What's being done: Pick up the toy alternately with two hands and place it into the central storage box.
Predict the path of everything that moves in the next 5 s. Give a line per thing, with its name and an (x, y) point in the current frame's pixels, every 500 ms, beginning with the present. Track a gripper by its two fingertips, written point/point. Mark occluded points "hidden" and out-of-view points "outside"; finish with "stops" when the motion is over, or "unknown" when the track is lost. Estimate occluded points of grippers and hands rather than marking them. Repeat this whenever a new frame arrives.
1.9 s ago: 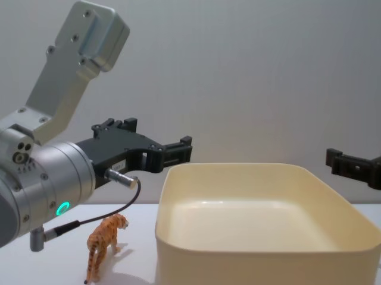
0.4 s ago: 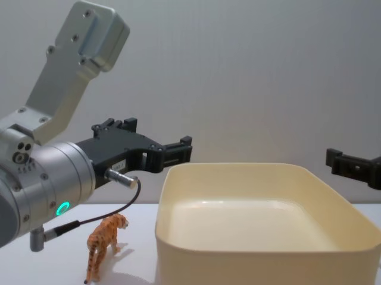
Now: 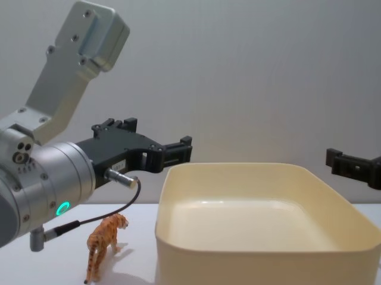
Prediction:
robot's right gripper: (328, 154)/(380, 146) (328, 155)/(380, 146) (370, 157)/outside outside outside outside outside outside outside outside outside

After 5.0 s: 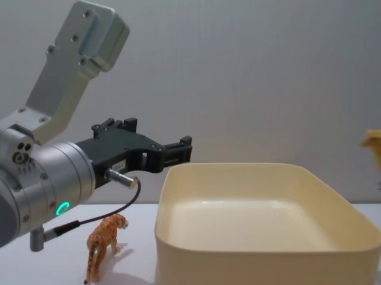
robot's right gripper: outside (304, 170)/(324, 162) (299, 168)/(335, 155) (376, 161)/outside outside outside outside outside outside outside outside

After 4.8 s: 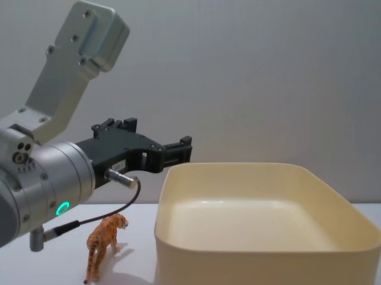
orange tiger toy: (105, 243) (105, 243) (105, 243) (105, 243) (105, 243) (105, 243) (105, 243) (105, 243) (105, 243) (101, 238) (96, 230)
black panther toy: hidden (361, 148) (301, 221) (285, 240) stops
robot's left gripper: (131, 128)/(181, 146) (131, 128)/(181, 146) (131, 128)/(181, 146) (131, 128)/(181, 146) (131, 128)/(181, 146) (97, 145)/(151, 161) (75, 190)/(129, 202) (73, 228)/(123, 238) (72, 238)/(120, 245) (81, 242)/(111, 246) (85, 231)/(100, 233)
robot's right gripper: outside (369, 147)/outside (302, 144)/(320, 139) (287, 146)/(321, 135) (344, 147)/outside (372, 147)/outside (380, 147)/outside outside stops

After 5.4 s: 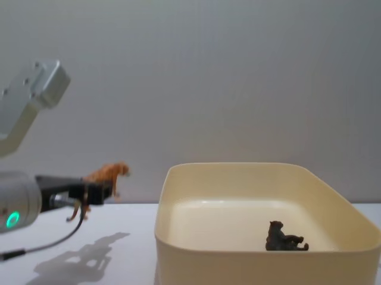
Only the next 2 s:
orange tiger toy: (99, 185) (131, 147) (172, 135) (214, 195) (221, 214)
robot's left gripper: (88, 188)/(102, 190) (119, 145)/(133, 148) (163, 135)/(176, 139) (195, 140)/(214, 149) (198, 139)/(232, 156)

